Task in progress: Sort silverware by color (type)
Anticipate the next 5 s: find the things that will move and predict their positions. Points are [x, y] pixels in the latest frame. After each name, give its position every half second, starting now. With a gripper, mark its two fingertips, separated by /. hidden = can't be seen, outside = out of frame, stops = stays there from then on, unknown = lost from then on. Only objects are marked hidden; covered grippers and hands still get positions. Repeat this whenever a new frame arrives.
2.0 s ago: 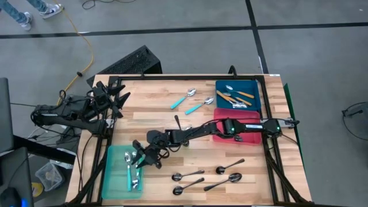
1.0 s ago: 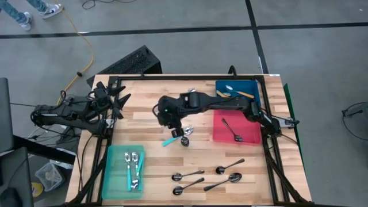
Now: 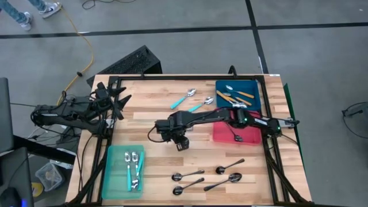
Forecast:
black spoon: hidden [182, 131] [182, 131] [181, 131] [181, 131] [180, 132] [179, 134] [178, 132] [180, 124] [186, 120] [199, 121]
teal-handled spoon: [178, 132] [177, 127] [176, 125] [176, 124] [176, 124] [173, 125] [170, 126] [160, 131] [149, 144] stops
robot's right gripper: [178, 141]/[177, 135] [175, 131]/[176, 124] [181, 140]/[182, 133] [185, 146]/[184, 140] [187, 142]/[187, 136] [186, 137]/[186, 137] [188, 141]/[188, 141] [187, 141]/[187, 140] [192, 134]/[192, 133] [196, 132]/[196, 132] [207, 133]/[208, 133]

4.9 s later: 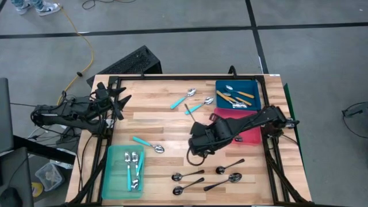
black spoon: [195, 121] [215, 122] [226, 132] [237, 132] [239, 129] [237, 129] [235, 130] [235, 131] [232, 128] stops
robot's right gripper: [204, 133]/[204, 133] [221, 134]/[222, 133] [236, 145]/[236, 145] [249, 141]/[249, 141] [252, 134]/[252, 134] [248, 135]/[248, 135] [248, 135]/[248, 135] [248, 138]/[247, 137] [248, 139]/[247, 136] [246, 139]/[245, 133] [227, 144]/[227, 137]

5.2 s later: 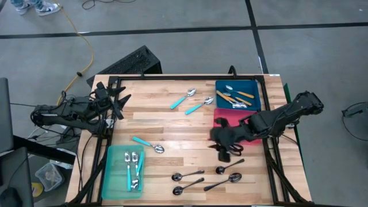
teal-handled spoon: [149, 145] [149, 145] [149, 145] [149, 145] [149, 145] [150, 144] [151, 143] [152, 143] [151, 136] [141, 131] [128, 148]
robot's right gripper: [209, 147]/[209, 140] [174, 135]/[175, 128] [154, 144]/[155, 138] [148, 152]/[149, 143] [150, 151]/[151, 143] [153, 150]/[155, 143] [156, 146]/[157, 144] [157, 144]/[157, 143] [153, 137]/[154, 135] [144, 130]/[145, 129] [134, 144]/[134, 143]

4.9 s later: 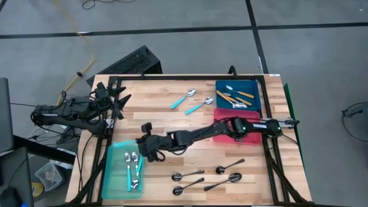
teal-handled spoon: [129, 143] [122, 168] [122, 170] [123, 170] [122, 167] [121, 166] [123, 166] [126, 167] [127, 167] [124, 171] [121, 173]
robot's right gripper: [136, 141]/[136, 140] [130, 162]/[129, 160] [129, 165]/[128, 163] [130, 166]/[129, 164] [128, 161]/[127, 160] [125, 161]/[124, 160] [129, 162]/[128, 161] [132, 162]/[131, 161] [132, 162]/[131, 160] [133, 162]/[131, 158] [129, 160]/[127, 156]

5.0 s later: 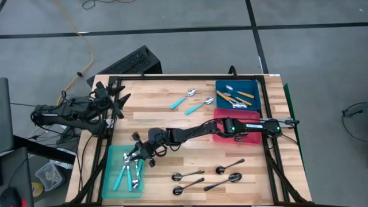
teal-handled spoon: [200, 106] hidden hidden [200, 106] [200, 106] [200, 106] [199, 106] [197, 108] [196, 109] [194, 112] [195, 112]
robot's left gripper: [125, 87]/[130, 94] [126, 88]/[130, 95] [123, 90]/[127, 96] [125, 93]/[129, 100] stops
robot's right gripper: [129, 160]/[127, 156] [130, 146]/[128, 141] [160, 120]/[159, 115] [196, 109]/[195, 105] [202, 103]/[202, 100] [192, 109]/[192, 103] [192, 115]/[191, 107] [195, 116]/[194, 108] [192, 121]/[191, 113] [190, 119]/[188, 111] [193, 118]/[192, 111]

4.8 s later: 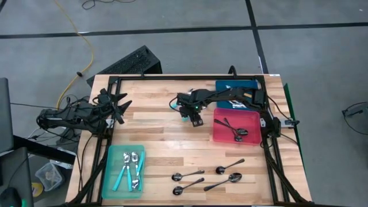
teal-handled spoon: [194, 112] [195, 112] [193, 112] [186, 118] [172, 129] [158, 139] [146, 147] [146, 150] [138, 158] [129, 166] [129, 165]
robot's right gripper: [193, 119]/[191, 112] [192, 117]/[191, 111] [190, 114]/[190, 112] [183, 119]/[182, 117] [168, 131]/[168, 128] [150, 139]/[149, 137] [142, 144]/[141, 141] [144, 150]/[143, 146] [137, 157]/[136, 153] [124, 166]/[122, 163] [129, 167]/[128, 165]

